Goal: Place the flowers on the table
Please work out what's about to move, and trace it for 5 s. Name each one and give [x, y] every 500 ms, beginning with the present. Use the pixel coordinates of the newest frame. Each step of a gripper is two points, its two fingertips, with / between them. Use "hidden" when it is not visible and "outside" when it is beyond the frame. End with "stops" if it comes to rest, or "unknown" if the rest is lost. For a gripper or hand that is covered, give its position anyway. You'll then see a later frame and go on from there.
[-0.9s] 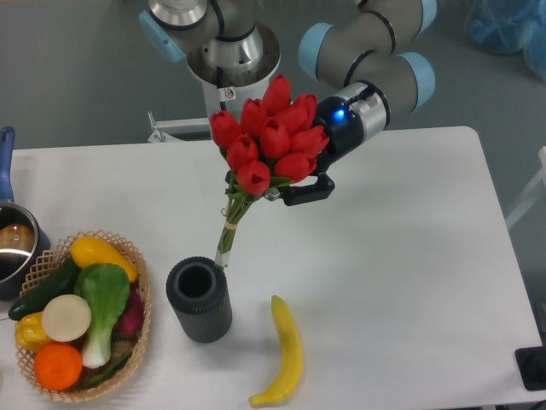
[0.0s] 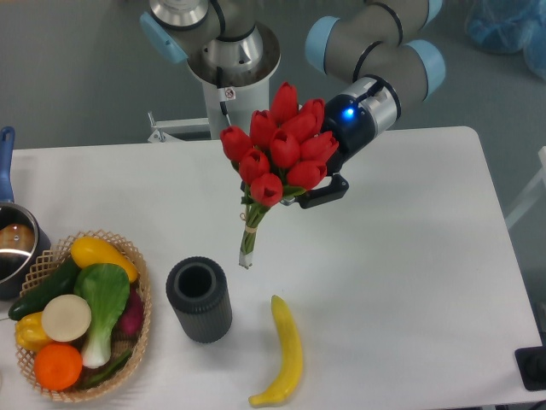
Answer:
red tulip bouquet: [276, 163] [281, 173] [321, 183] [349, 203] [360, 227] [364, 239] [364, 251] [364, 262] [364, 271] [364, 278] [364, 278]
gripper: [267, 209]/[246, 187] [273, 218]/[251, 200] [336, 205]/[312, 194] [371, 213]/[349, 205] [384, 223]/[365, 215] [377, 233]/[357, 229] [375, 243]/[355, 241] [375, 255]/[353, 252] [390, 260]/[346, 255] [399, 257]/[351, 252] [402, 275]/[349, 262]

